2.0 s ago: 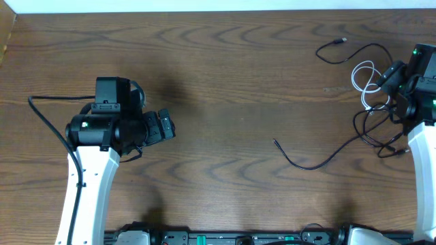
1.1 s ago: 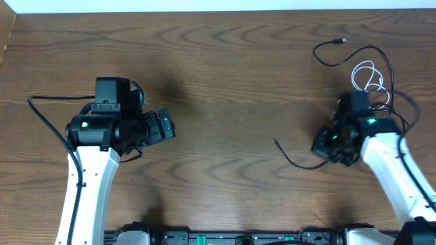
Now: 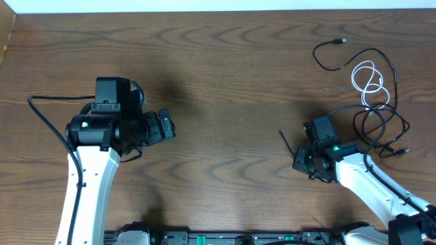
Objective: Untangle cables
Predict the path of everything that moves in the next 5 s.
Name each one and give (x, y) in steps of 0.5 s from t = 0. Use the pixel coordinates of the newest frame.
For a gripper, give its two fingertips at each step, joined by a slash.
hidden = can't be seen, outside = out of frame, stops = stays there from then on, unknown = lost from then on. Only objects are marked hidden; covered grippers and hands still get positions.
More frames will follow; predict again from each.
robot's right gripper: (301, 164)/(302, 164) (296, 153)/(319, 162) (290, 152)/(320, 163) (290, 152)/(320, 163) (290, 152)/(320, 163) (291, 138)/(320, 150) (303, 139)/(331, 147) (305, 148)/(332, 156) (309, 174)/(338, 184) (312, 177)/(340, 187) (313, 177)/(341, 187)

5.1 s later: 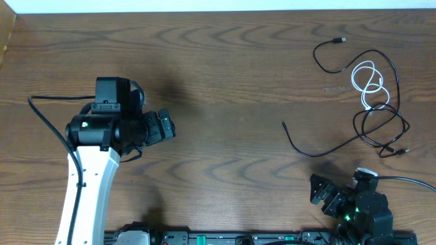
robot's right gripper: (313, 177)/(341, 187) (317, 156)/(343, 165) (349, 130)/(372, 127) (371, 133)/(396, 125) (340, 127)/(363, 129) (330, 133)/(353, 140) (327, 134)/(361, 138) (325, 137)/(365, 135) stops

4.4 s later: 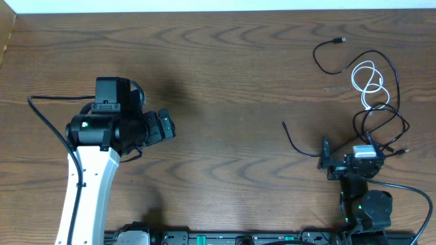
robot's left gripper: (141, 137)/(173, 126) (141, 137)/(173, 126) (141, 137)/(173, 126) (141, 137)/(173, 126) (141, 137)/(173, 126) (141, 137)/(173, 126) (141, 137)/(173, 126) (132, 137)/(167, 129) (126, 142)/(163, 135) (127, 143)/(164, 136) (129, 146)/(165, 139)

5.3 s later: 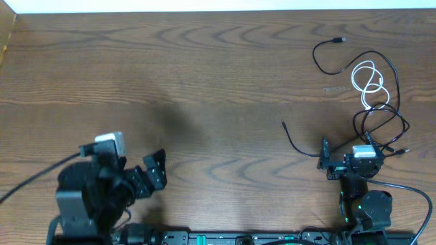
robot's left gripper: (127, 156)/(164, 151) (120, 176)/(158, 177) (117, 191)/(157, 194) (117, 160)/(157, 165) (89, 145)/(139, 159) (96, 138)/(144, 150) (128, 129)/(164, 135) (141, 133)/(174, 138) (145, 138)/(176, 141) (145, 138)/(176, 141) (136, 139)/(168, 138)

